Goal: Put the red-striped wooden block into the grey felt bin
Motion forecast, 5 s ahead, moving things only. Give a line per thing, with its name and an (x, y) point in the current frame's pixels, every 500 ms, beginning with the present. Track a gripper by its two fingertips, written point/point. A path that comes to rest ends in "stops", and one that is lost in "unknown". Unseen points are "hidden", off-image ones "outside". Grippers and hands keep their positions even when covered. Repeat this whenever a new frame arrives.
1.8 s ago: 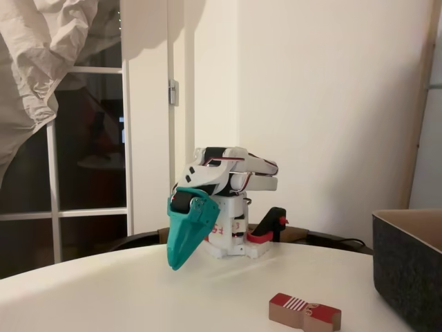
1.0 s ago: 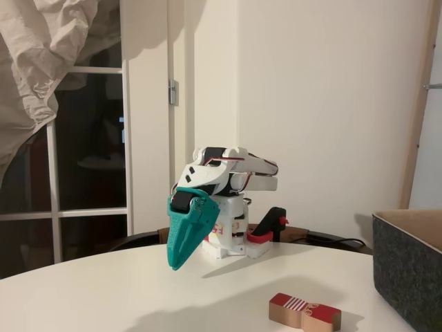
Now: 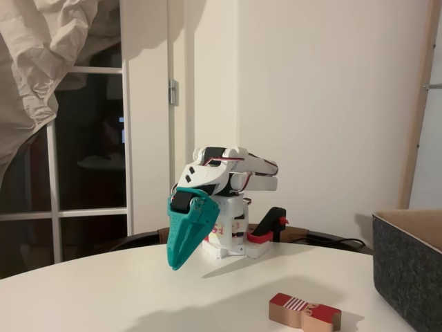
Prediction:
gripper: (143, 232)/(143, 232) (143, 232)/(143, 232) (143, 232)/(143, 232) (139, 164)/(139, 164) (148, 84)/(140, 80) (174, 82)/(156, 66) (243, 230)/(224, 212) (283, 257)/(279, 257) (316, 278)/(328, 286) (353, 304)/(378, 314) outside

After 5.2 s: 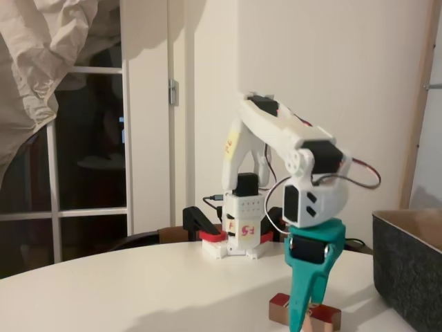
red-striped wooden block: (305, 313) (304, 313) (300, 315) (296, 316) (288, 315) (270, 295) (266, 222) (264, 179) hidden hidden hidden
gripper: outside outside outside outside outside (292, 325)/(288, 325) (256, 209)/(246, 200) (318, 89)/(309, 75) outside outside outside

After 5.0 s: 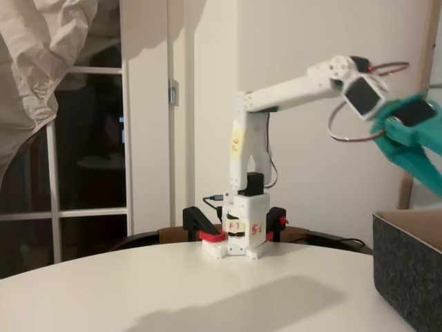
gripper: outside (364, 91)/(353, 57) (153, 169)/(131, 153) (130, 176)/(123, 169) (131, 226)/(125, 220) (133, 228)/(131, 227) stops

